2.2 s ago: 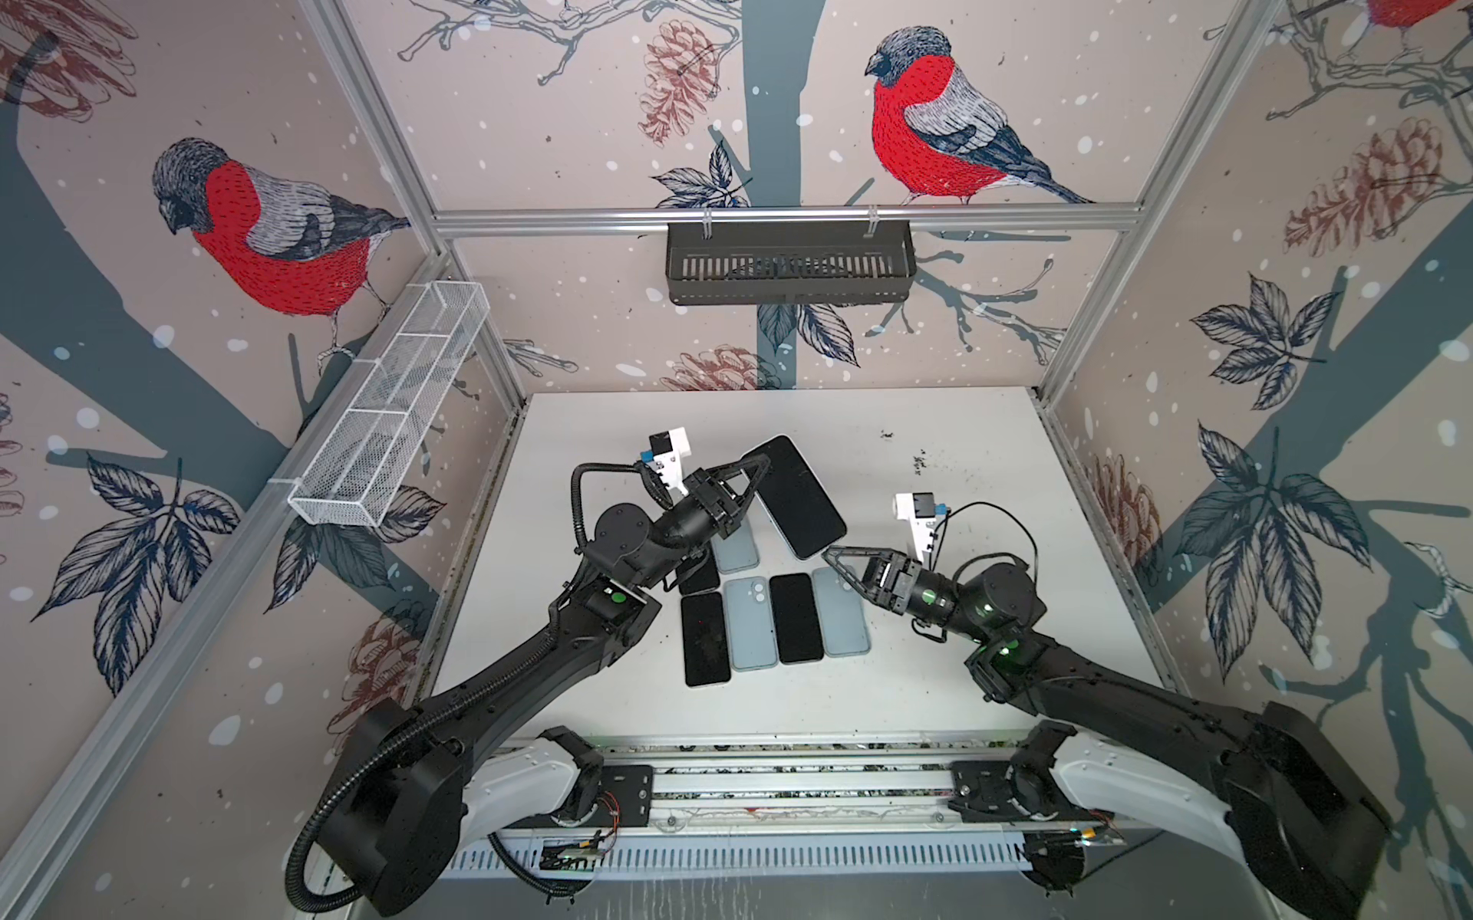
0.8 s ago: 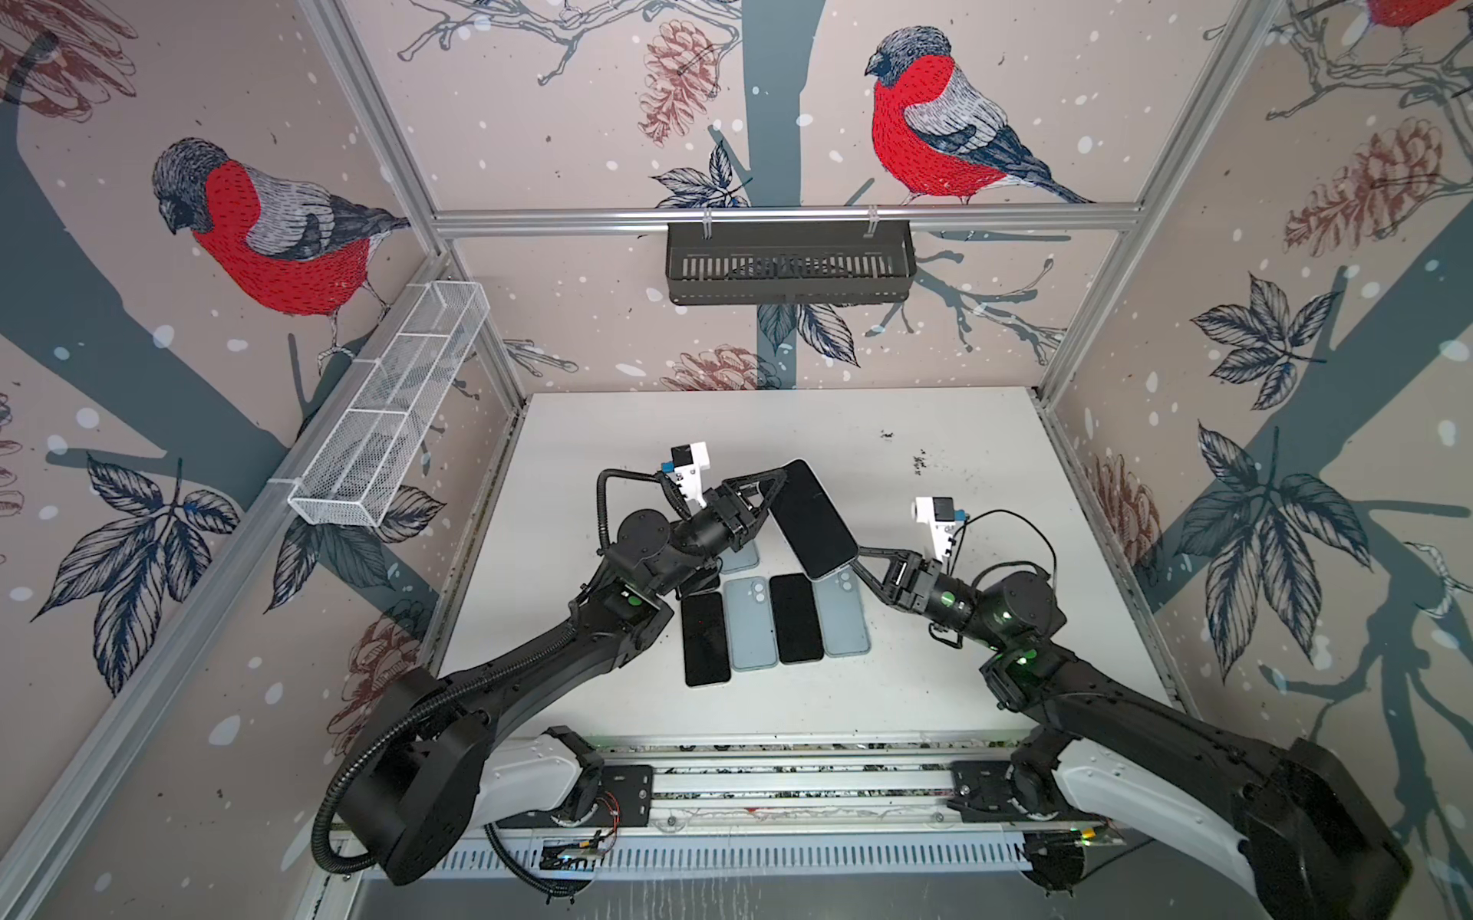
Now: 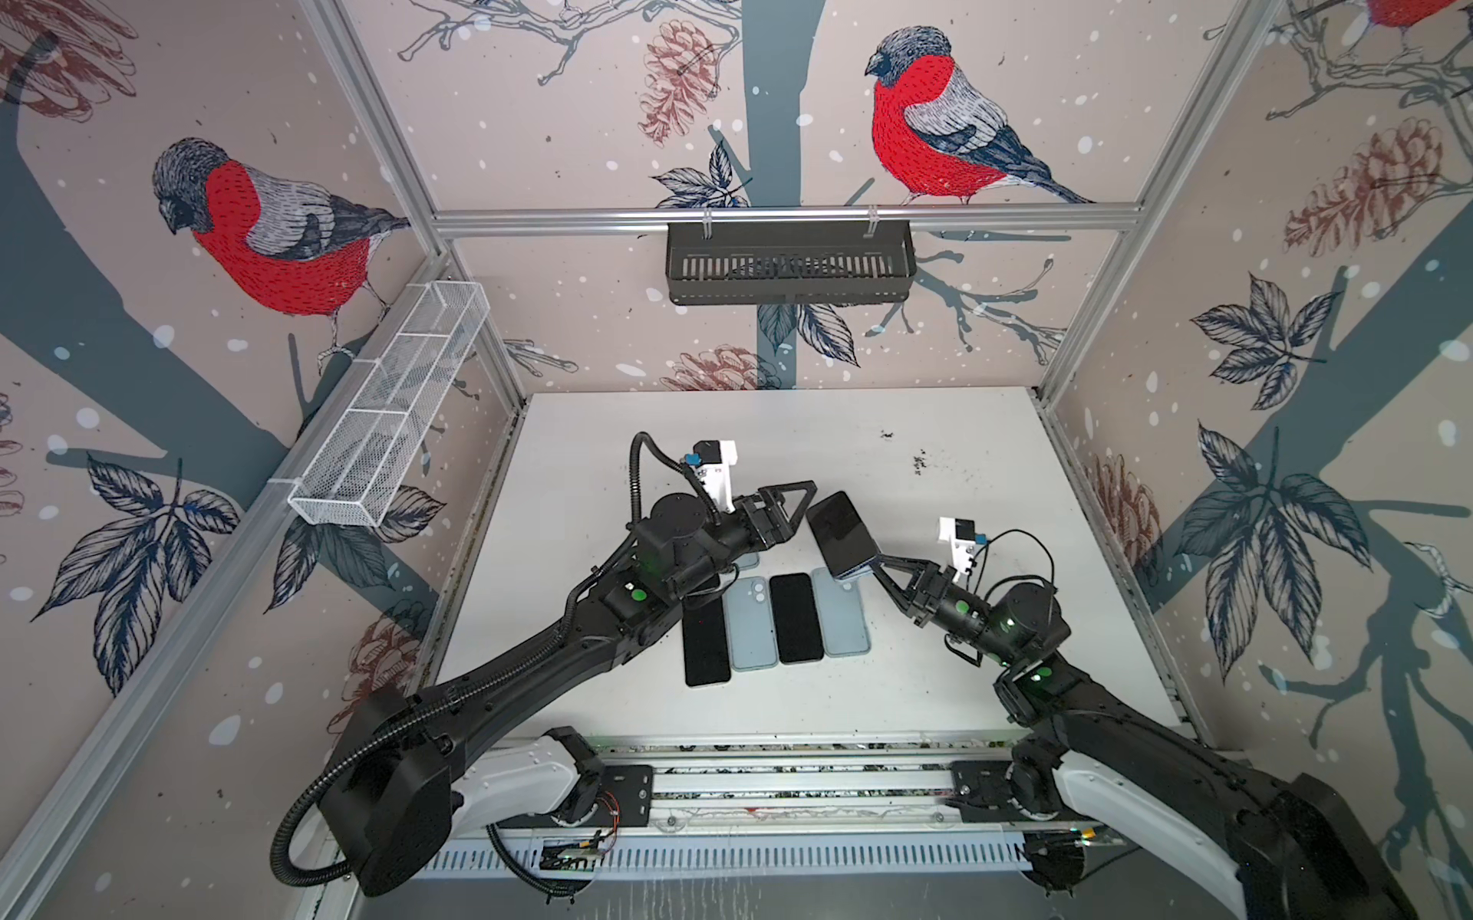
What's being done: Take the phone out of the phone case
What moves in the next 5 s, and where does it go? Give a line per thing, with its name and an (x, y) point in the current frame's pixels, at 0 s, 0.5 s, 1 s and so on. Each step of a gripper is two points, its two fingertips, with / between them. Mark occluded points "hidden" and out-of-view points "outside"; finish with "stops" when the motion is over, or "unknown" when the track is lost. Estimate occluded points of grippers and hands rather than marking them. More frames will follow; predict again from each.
black phone: (842, 534) hidden (850, 533) (852, 531) hidden hidden (821, 558) (819, 537) (801, 529) (786, 530) (783, 529)
left gripper: (813, 485)/(803, 511) (884, 575)/(872, 584) (880, 558)/(869, 570) (877, 553)/(868, 567) (879, 558)/(870, 572) (878, 559)/(868, 573) (843, 565)/(834, 577) (825, 557)/(815, 568) (812, 546)/(803, 556) (801, 544)/(792, 553) (798, 542)/(789, 552)

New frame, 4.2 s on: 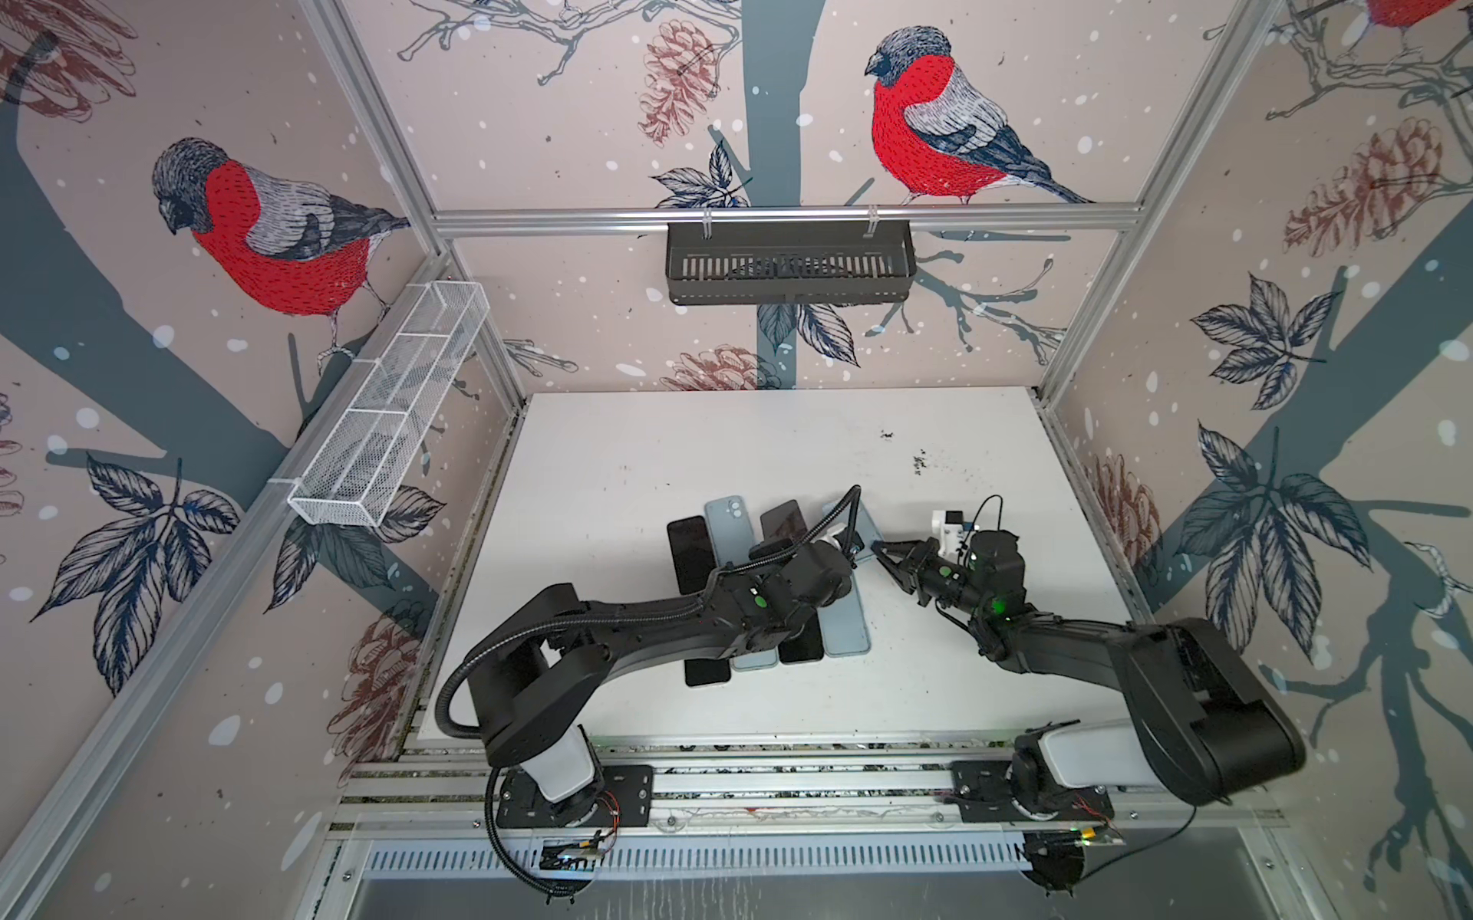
light blue phone case: (854, 534) (843, 531) (833, 529) stops
left gripper: (803, 545)/(794, 554) (800, 543)/(791, 553) (797, 542)/(787, 551) (793, 539)/(783, 548) (789, 531)/(779, 540) (794, 517)/(778, 523) (773, 490)/(739, 481) (762, 478)/(741, 478) (773, 490)/(759, 490) (778, 495)/(764, 495) (780, 504)/(764, 506)
right gripper: (875, 543)/(872, 552) (866, 539)/(864, 550) (858, 535)/(856, 547) (851, 529)/(848, 543) (847, 519)/(844, 535) (843, 507)/(843, 534) (833, 520)/(856, 545) (877, 536)/(881, 552) (891, 543)/(888, 563) (884, 540)/(881, 561) (865, 540)/(865, 559)

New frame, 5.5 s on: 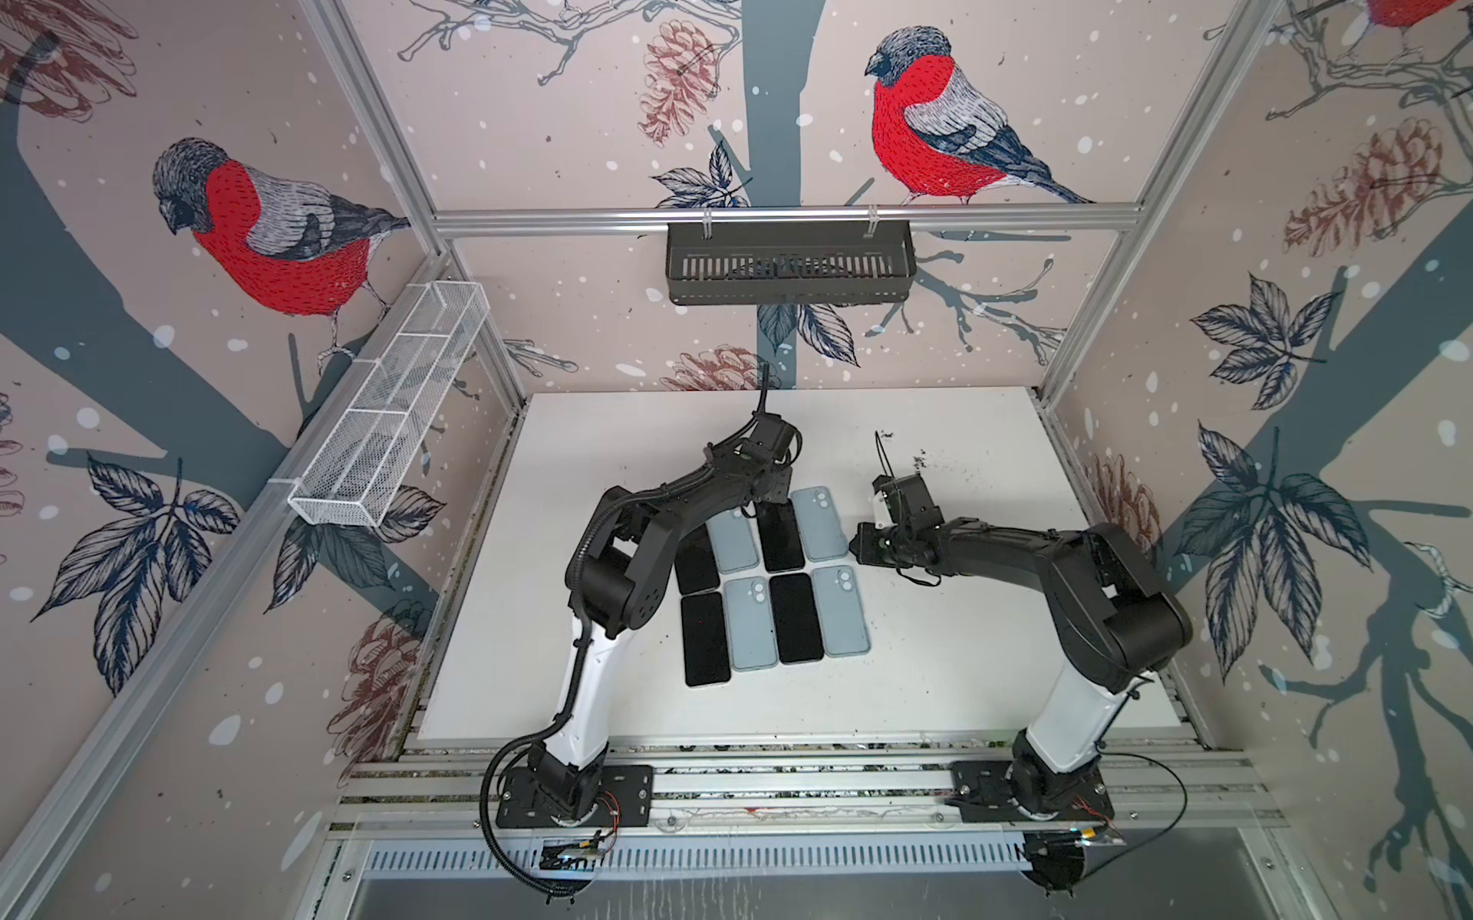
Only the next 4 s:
left gripper: (780, 501)/(766, 504) (753, 507)/(739, 509) (736, 511)/(723, 513) (741, 514)/(727, 516) (712, 525)/(698, 527) (688, 542)/(675, 546) (691, 550)/(678, 554) (674, 550)/(661, 554) (624, 564)/(586, 562)
right gripper: (854, 536)/(854, 554) (860, 532)/(863, 551) (863, 531)/(868, 551) (868, 534)/(872, 557) (870, 536)/(876, 559) (870, 536)/(877, 559) (872, 538)/(879, 561) (887, 535)/(894, 556) (975, 537)/(960, 573)

